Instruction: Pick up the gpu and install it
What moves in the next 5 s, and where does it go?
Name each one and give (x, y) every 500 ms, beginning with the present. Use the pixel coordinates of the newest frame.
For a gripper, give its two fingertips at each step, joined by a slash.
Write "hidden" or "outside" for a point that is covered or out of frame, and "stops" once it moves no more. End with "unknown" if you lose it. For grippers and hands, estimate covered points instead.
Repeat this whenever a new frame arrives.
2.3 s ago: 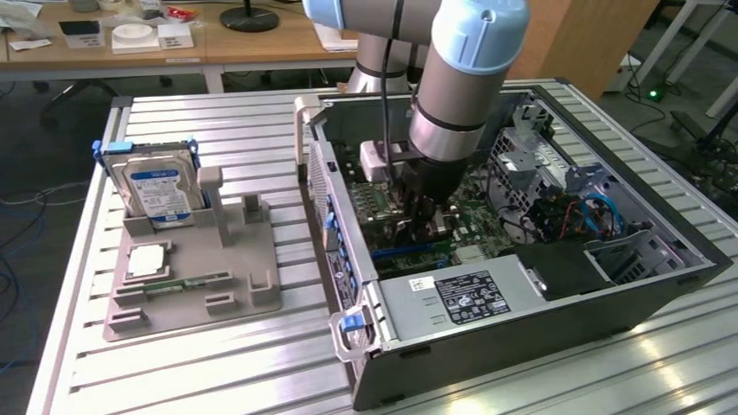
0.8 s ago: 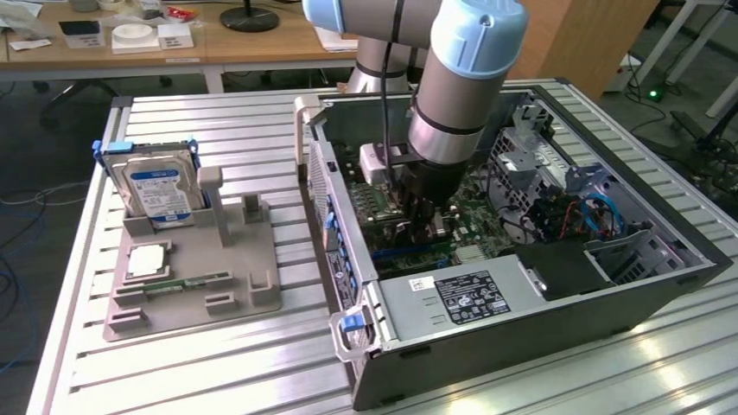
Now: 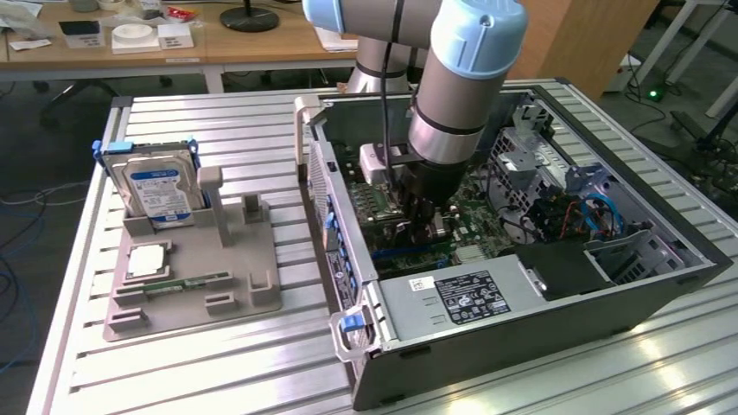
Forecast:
gripper: (408, 235)/(411, 246) (407, 237)/(411, 247) (406, 239)/(410, 249) (406, 239)/(410, 250) (406, 239)/(410, 250) (406, 239)/(410, 249) (406, 235)/(412, 249) (408, 229)/(413, 243) (410, 220)/(416, 235) (412, 214)/(418, 229) (414, 209)/(420, 224)

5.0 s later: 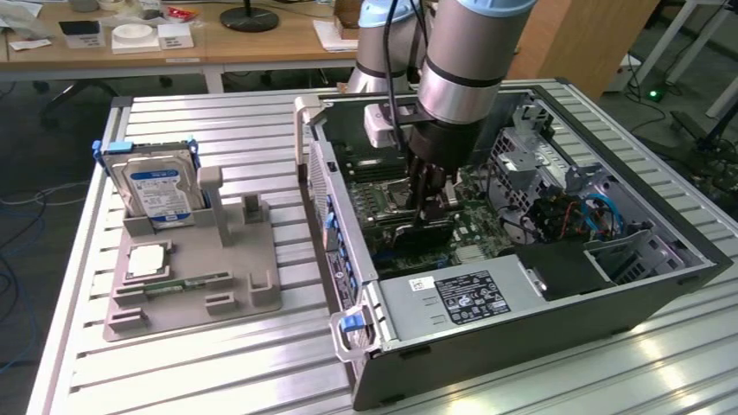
gripper: (414, 209)/(420, 224) (415, 213)/(418, 221) (417, 217)/(417, 217) (417, 217)/(417, 217) (417, 217)/(417, 217) (417, 217)/(417, 217) (411, 218)/(411, 218) (404, 220)/(404, 220) (399, 220)/(399, 221) (390, 221)/(390, 222) (384, 221)/(385, 221)

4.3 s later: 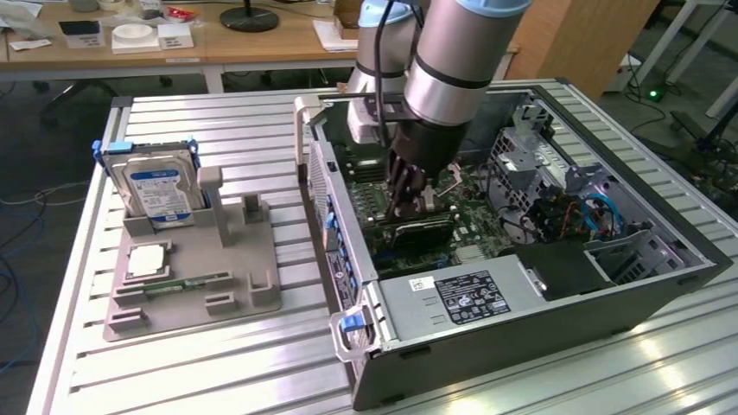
gripper: (394, 221)/(394, 221) (387, 221)/(387, 221) (381, 220)/(381, 220) (378, 217)/(378, 217) (374, 215)/(374, 215) (372, 215)/(372, 215) (369, 215)/(369, 216) (365, 215)/(365, 215) (362, 216)/(362, 217) stops

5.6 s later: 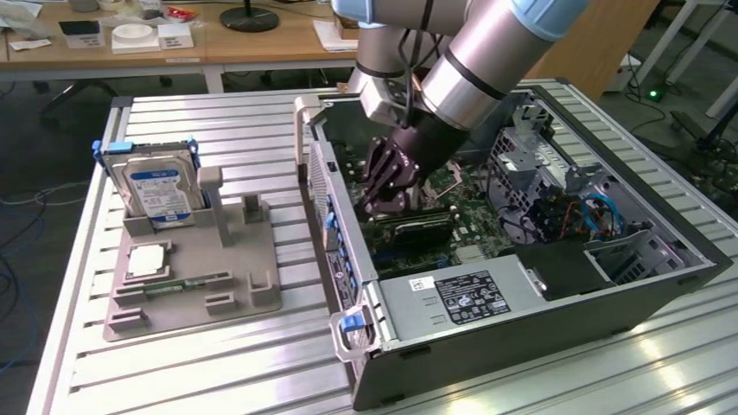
gripper: (359, 219)/(359, 219) (363, 219)/(363, 219) (369, 219)/(369, 220) (372, 217)/(372, 218) (375, 216)/(375, 216) (384, 217)/(384, 217) (392, 217)/(393, 217) (393, 217)/(393, 217) (389, 220)/(389, 220) (386, 220)/(386, 221) (382, 223)/(382, 223)

